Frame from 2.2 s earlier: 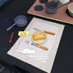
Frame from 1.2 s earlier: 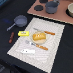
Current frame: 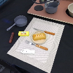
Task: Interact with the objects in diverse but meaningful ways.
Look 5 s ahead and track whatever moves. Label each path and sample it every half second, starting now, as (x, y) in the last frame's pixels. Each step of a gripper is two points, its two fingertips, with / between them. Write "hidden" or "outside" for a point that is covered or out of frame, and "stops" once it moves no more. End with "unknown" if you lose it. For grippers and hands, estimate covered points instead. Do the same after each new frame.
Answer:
gripper: (47, 5)/outside (44, 6)/(41, 0) (41, 10)/(39, 4) (36, 14)/(36, 9) (31, 16)/(33, 11) (27, 17)/(30, 12) (26, 17)/(31, 12) (25, 17)/(32, 14) (25, 19)/(32, 16) (24, 20)/(32, 18) (24, 21)/(32, 19)

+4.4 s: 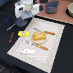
gray saucepan with long handle: (20, 22) (20, 22) (20, 22) (20, 22) (21, 23) (20, 23) (19, 18) (24, 13) (29, 9) (33, 6) (36, 5)
gripper: (24, 20)/(32, 18) (24, 21)/(32, 19) (24, 21)/(32, 19) (25, 21)/(31, 20) (28, 22)/(28, 22) (28, 20)/(28, 20) (26, 15)/(26, 15) (31, 10)/(31, 10) (36, 5)/(36, 5) (39, 2)/(39, 2) (42, 0)/(42, 0)

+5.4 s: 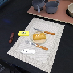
gray saucepan with long handle: (38, 4) (38, 4) (37, 3) (38, 2) (39, 2) (40, 2) (39, 5) (39, 7) (39, 7) (38, 6) (39, 6)
gripper: outside outside (43, 1)/(43, 1) (44, 0)/(45, 0) outside outside (45, 1)/(45, 1) (44, 3)/(44, 3) (43, 3)/(43, 3) (43, 3)/(43, 3) (43, 3)/(44, 3)

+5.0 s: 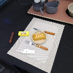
gripper: (43, 3)/(44, 3) (42, 6)/(46, 3) (41, 4)/(46, 0) (40, 0)/outside outside outside outside (36, 1)/outside (32, 8)/(36, 3) (27, 16)/(31, 10) (23, 25)/(26, 18)

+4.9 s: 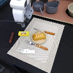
gripper: (24, 24)/(27, 17) (23, 28)/(26, 21) (24, 31)/(26, 24) (24, 34)/(27, 27) (24, 36)/(27, 29) (24, 37)/(26, 30) (24, 37)/(26, 30) (25, 35)/(26, 32) (26, 35)/(27, 32) (28, 28)/(29, 25) (32, 21)/(33, 19)

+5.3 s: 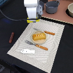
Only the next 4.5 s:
yellow butter box: (33, 20) (39, 19) (45, 19) (46, 20) (45, 22) (44, 24) (44, 25) stops
gripper: (35, 20)/(35, 17) (41, 19)/(40, 16) (46, 19)/(46, 16) (48, 20)/(47, 17) (46, 23)/(46, 20) (45, 25)/(45, 22) (47, 25)/(47, 21) (51, 22)/(50, 16) (53, 19)/(52, 13) (52, 23)/(51, 16)

